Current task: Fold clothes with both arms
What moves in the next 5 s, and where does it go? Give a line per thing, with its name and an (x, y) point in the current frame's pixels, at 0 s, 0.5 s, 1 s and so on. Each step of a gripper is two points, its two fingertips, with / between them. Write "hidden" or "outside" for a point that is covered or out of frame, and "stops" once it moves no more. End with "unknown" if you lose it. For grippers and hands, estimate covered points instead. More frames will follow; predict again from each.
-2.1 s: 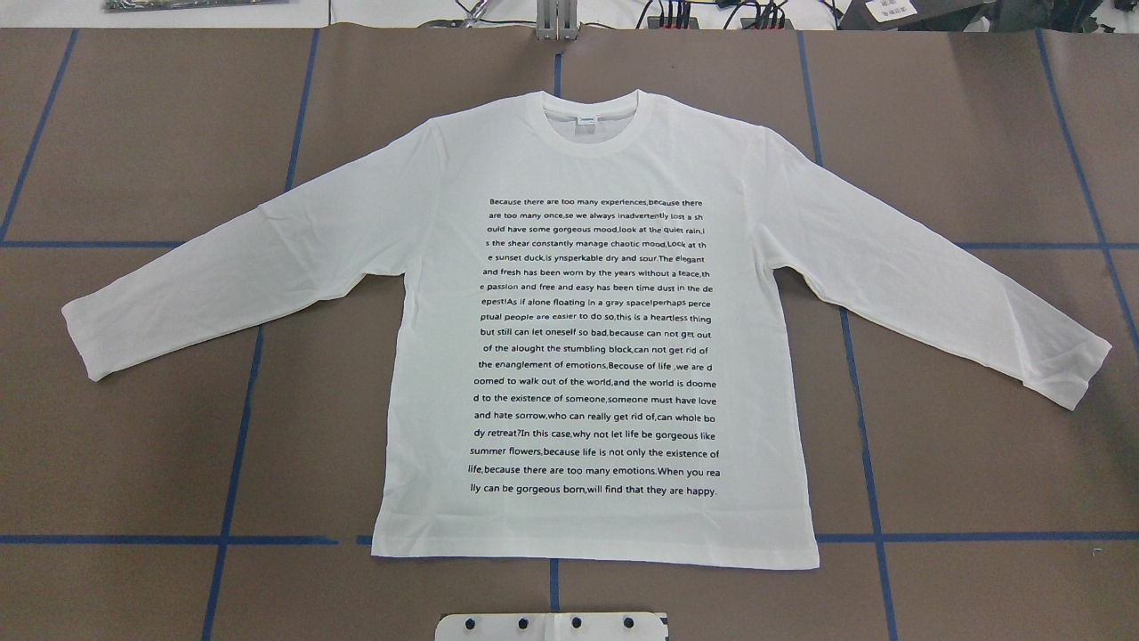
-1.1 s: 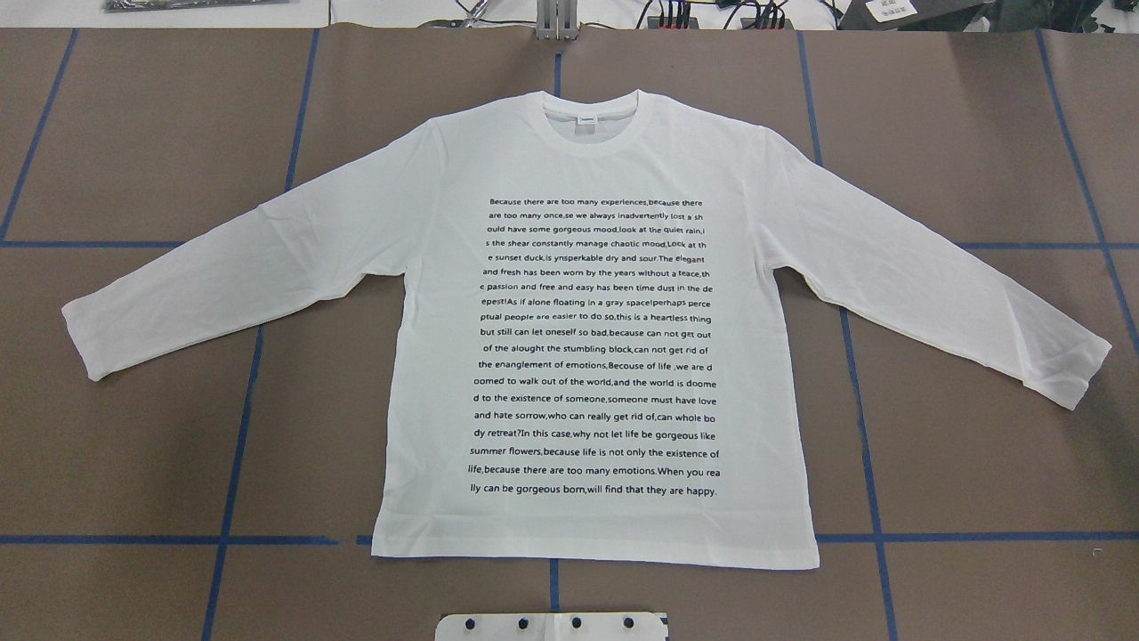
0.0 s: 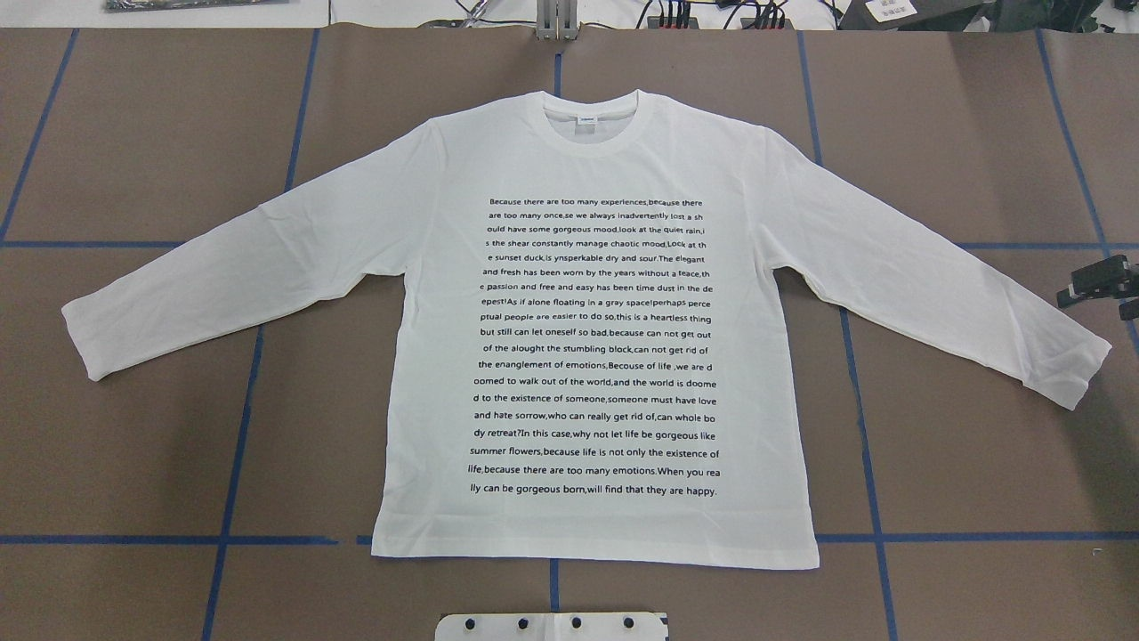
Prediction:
white long-sleeved shirt: (589, 326) (589, 326) (589, 326) (589, 326) (589, 326) (589, 326) (589, 326) (586, 326) (581, 324) (568, 321) (550, 320)
robot's right gripper: (1062, 302)/(1120, 313) (1057, 327)/(1114, 347) (1064, 346)/(1117, 366) (1063, 356)/(1115, 377) (1070, 364)/(1117, 383) (1079, 373)/(1101, 382) (1087, 374)/(1087, 374) (1079, 355)/(1079, 355) (1014, 272)/(1014, 272) (872, 166)/(872, 166) (685, 119)/(685, 119)

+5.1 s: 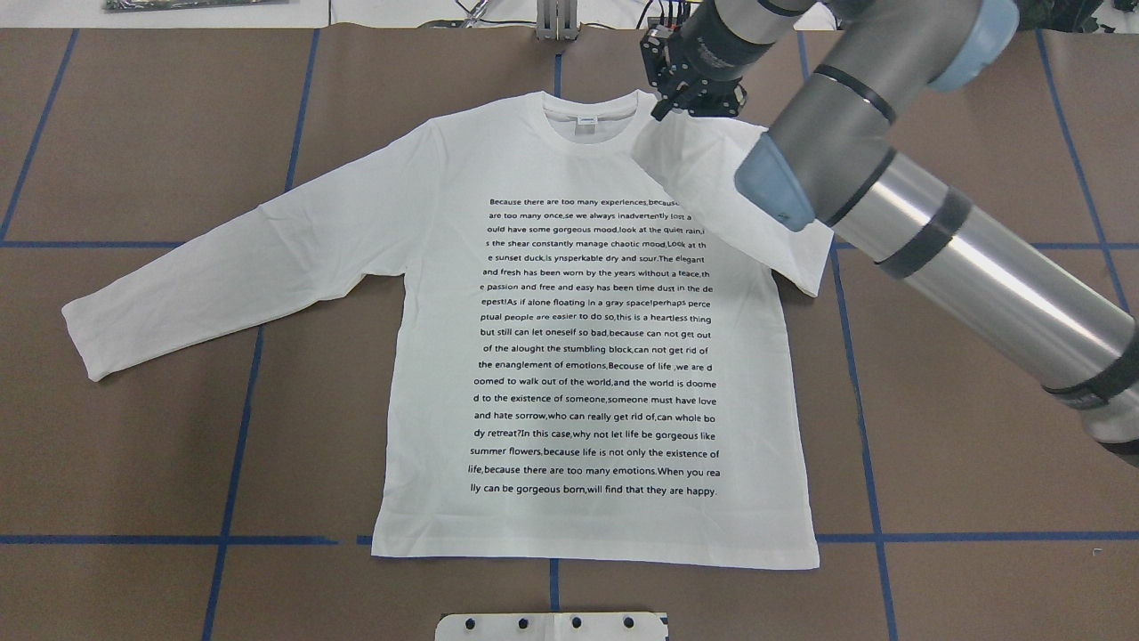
robot's left gripper: outside outside outside outside outside outside outside outside outside/(25, 223) (10, 257)/(59, 266) (42, 289)/(87, 297)
robot's right gripper: (663, 116)/(664, 116) (549, 135)/(549, 135) (499, 161)/(500, 161) (455, 207)/(456, 208) (438, 230)/(438, 230) (426, 243)/(427, 243) (407, 236)/(444, 253) (422, 185)/(480, 217) (582, 139)/(639, 181) (686, 141)/(739, 186) (718, 146)/(770, 191)

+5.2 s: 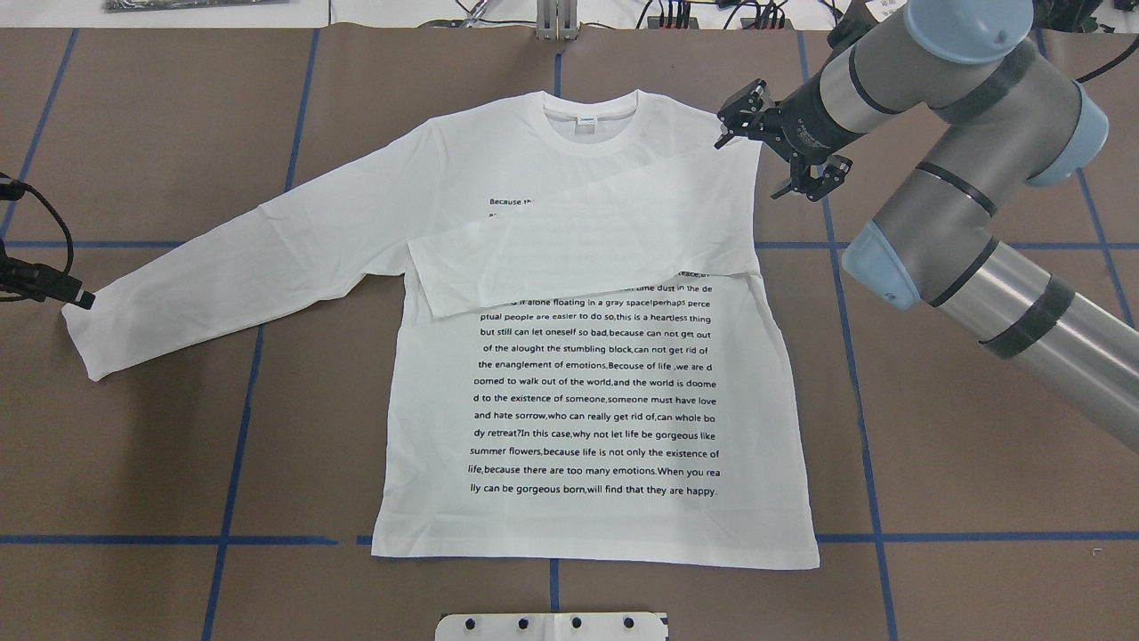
white long-sleeved shirt: (537, 326) (537, 326) (538, 326) (539, 326) (540, 326) (549, 326) (571, 328) (586, 332) (591, 337) stops
robot's left gripper: (47, 295)/(90, 303) (51, 305)/(92, 312) (55, 310)/(94, 317) (63, 313)/(92, 318) (89, 308)/(90, 308) (155, 274)/(156, 274) (349, 210)/(350, 209) (590, 186)/(591, 185) (706, 219)/(708, 218) (733, 271)/(735, 270) (745, 289)/(747, 289)
robot's right gripper: (720, 146)/(772, 191) (721, 145)/(772, 191) (721, 147)/(773, 192) (721, 148)/(772, 193) (720, 150)/(771, 195) (741, 149)/(792, 193) (811, 148)/(865, 186) (866, 160)/(923, 192) (875, 165)/(933, 195) stops

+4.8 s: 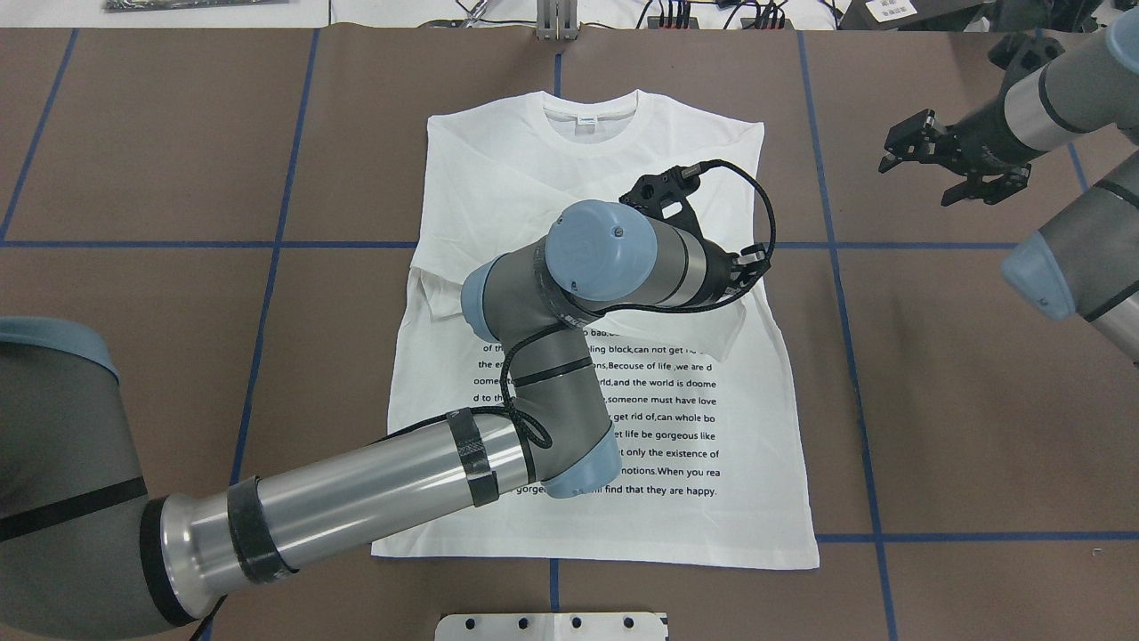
robot's left gripper: (741, 285)/(743, 284) (750, 289)/(752, 289) (754, 280)/(756, 279) (765, 265)/(779, 258) (748, 256)/(789, 235) (725, 232)/(765, 211) (595, 250)/(636, 237) (493, 261)/(536, 253) (487, 260)/(531, 252) stops
robot's right gripper: (883, 168)/(941, 198) (883, 168)/(941, 198) (882, 167)/(939, 197) (882, 167)/(939, 198) (880, 167)/(937, 198) (817, 207)/(873, 243) (781, 317)/(835, 362) (786, 434)/(834, 482) (780, 491)/(826, 538) (784, 519)/(829, 562) (786, 533)/(830, 573)

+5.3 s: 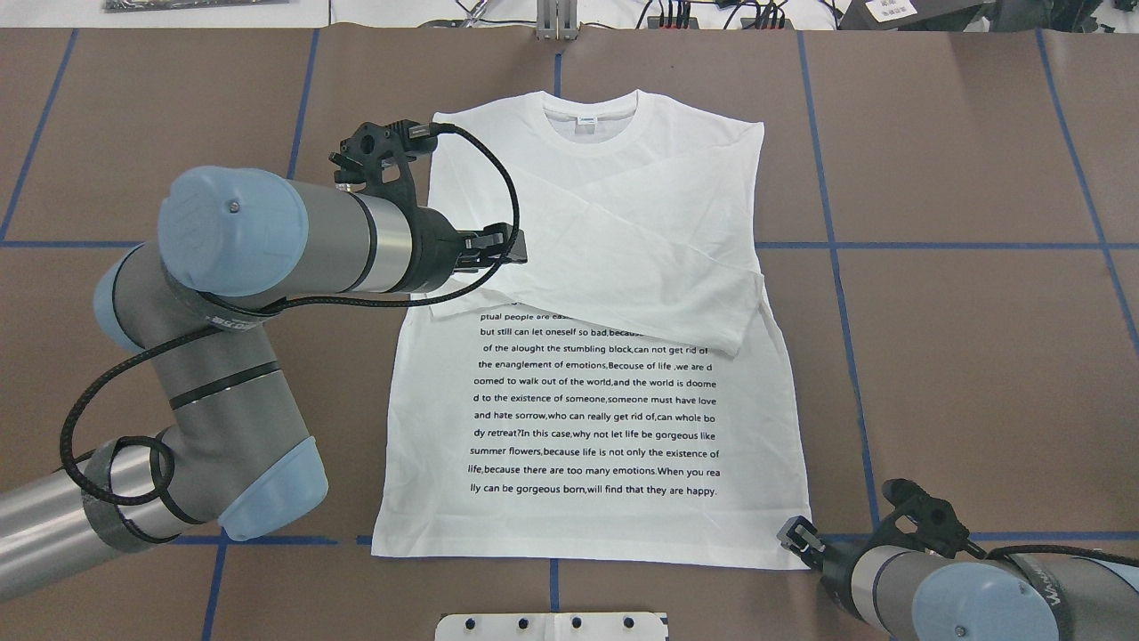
robot's left gripper: (478, 261)/(523, 252) (477, 260)/(522, 251) (472, 264)/(517, 255) (419, 370)/(462, 357) (383, 521)/(425, 508) (370, 558)/(409, 545) (364, 559)/(402, 547) (362, 554)/(399, 543) (366, 554)/(396, 544) (382, 549)/(384, 548) (392, 543)/(393, 543)
robot's right gripper: (788, 539)/(826, 573) (796, 548)/(818, 568) (804, 559)/(806, 561) (798, 556)/(800, 558) (798, 552)/(800, 554) (799, 552)/(801, 553) stops

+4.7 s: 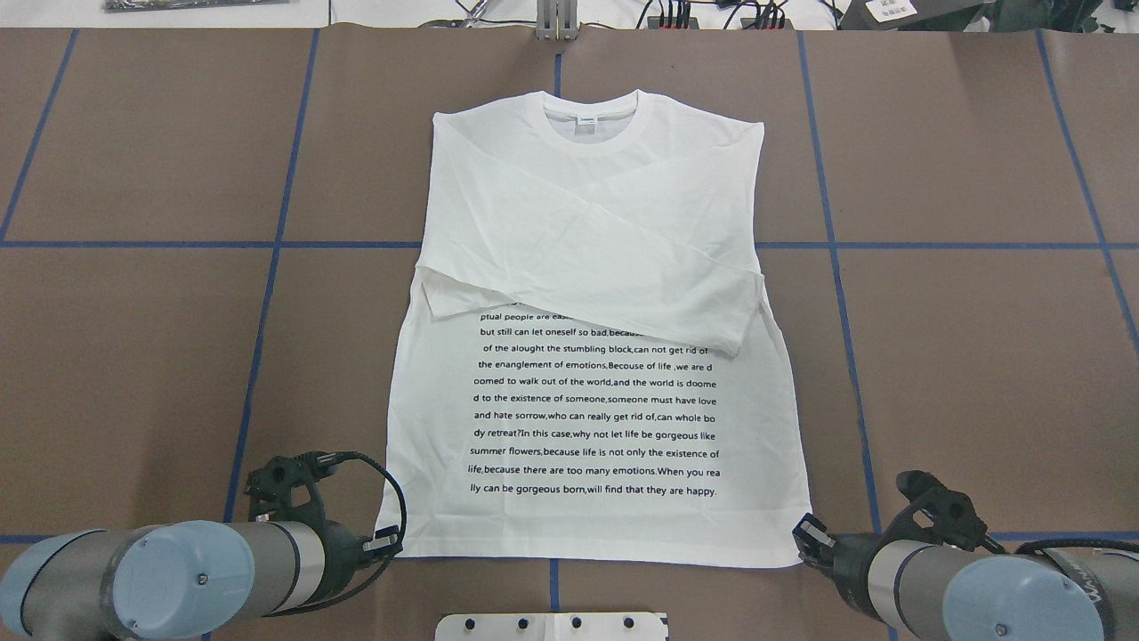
white long-sleeved shirt: (594, 340) (596, 340) (595, 348) (577, 377) (577, 361) (577, 335) (580, 291) (582, 266) (581, 253) (580, 245) (582, 236)
robot's left gripper: (384, 548)/(385, 548) (393, 541)/(394, 541) (370, 553)/(371, 552) (340, 598)/(341, 597) (356, 584)/(357, 583) (395, 425)/(396, 425) (393, 282)/(394, 282) (395, 212)/(396, 212) (395, 170)/(396, 170) (405, 156)/(405, 156) (406, 149)/(407, 149)
robot's right gripper: (806, 551)/(808, 553) (814, 551)/(815, 553) (819, 555)/(821, 557) (812, 565)/(814, 567) (810, 545)/(812, 547) (825, 453)/(826, 455) (806, 344)/(808, 345) (787, 236)/(788, 237) (771, 187)/(772, 188) (764, 166)/(766, 167) (757, 155)/(758, 156)

